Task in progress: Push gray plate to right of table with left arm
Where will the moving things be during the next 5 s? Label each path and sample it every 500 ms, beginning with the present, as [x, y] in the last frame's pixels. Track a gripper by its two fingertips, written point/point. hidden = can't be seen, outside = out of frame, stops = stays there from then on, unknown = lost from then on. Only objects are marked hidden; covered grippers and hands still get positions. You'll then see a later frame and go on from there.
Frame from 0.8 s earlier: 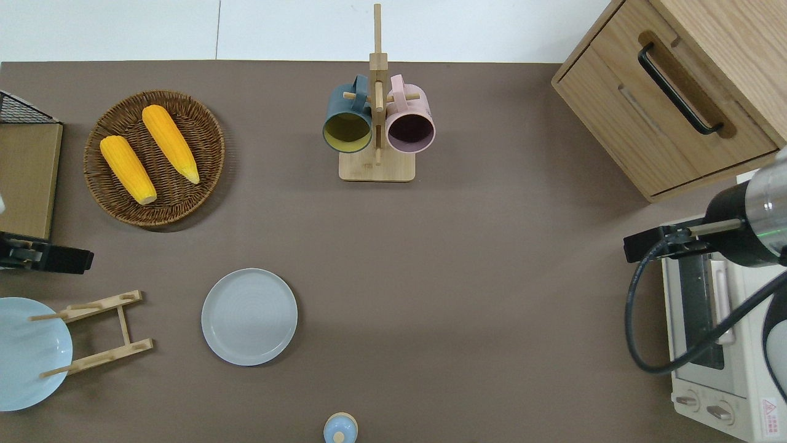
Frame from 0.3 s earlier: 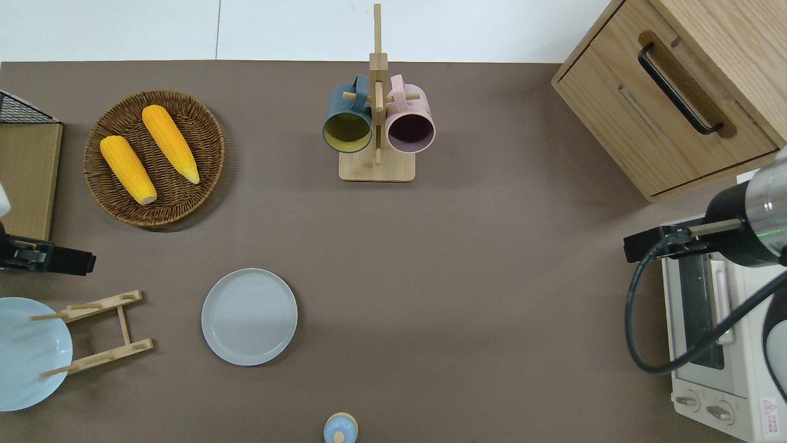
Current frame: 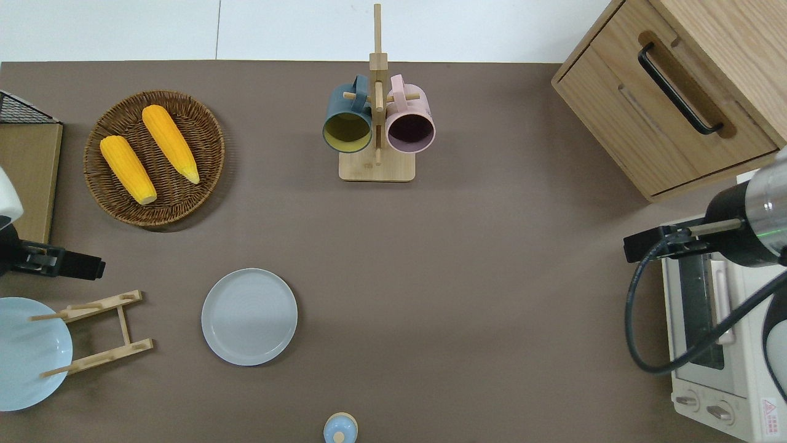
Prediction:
gray plate: [250, 316] [250, 316] [250, 316] [250, 316] [250, 316] [250, 316] [250, 316] [250, 316] [272, 316] [303, 316] [344, 314]
robot's left gripper: [100, 270]/[36, 259] [129, 269]/[70, 264] [164, 280]/[110, 278] [197, 291]/[148, 290] [212, 307]/[166, 307] [222, 315]/[178, 314] [226, 316]/[184, 314] [212, 315]/[205, 315] [212, 314]/[210, 314] [251, 316]/[250, 316] [299, 315]/[297, 315]

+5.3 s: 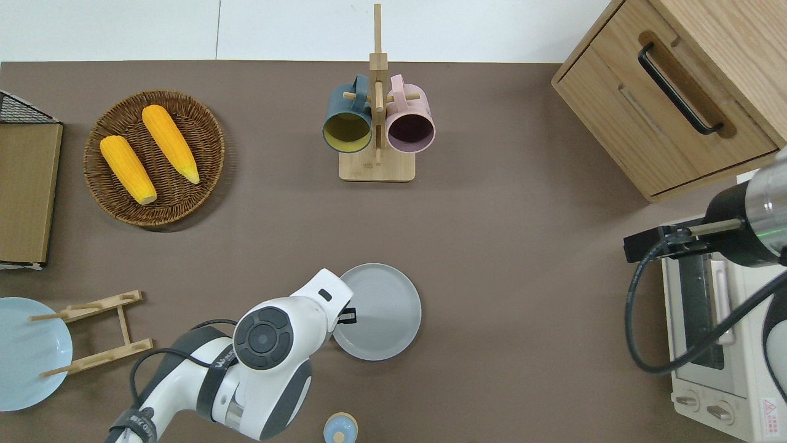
gray plate: [375, 311] [429, 301] [472, 295] [488, 295] [503, 294] stops
robot's left gripper: [331, 314]/[329, 314] [385, 306]/[383, 306] [428, 303]/[427, 303] [456, 304]/[455, 304] [465, 301]/[451, 304] [473, 288]/[430, 298] [433, 275]/[387, 283] [359, 264]/[306, 268] [265, 266]/[209, 264] [170, 256]/[106, 248] [126, 252]/[61, 238]

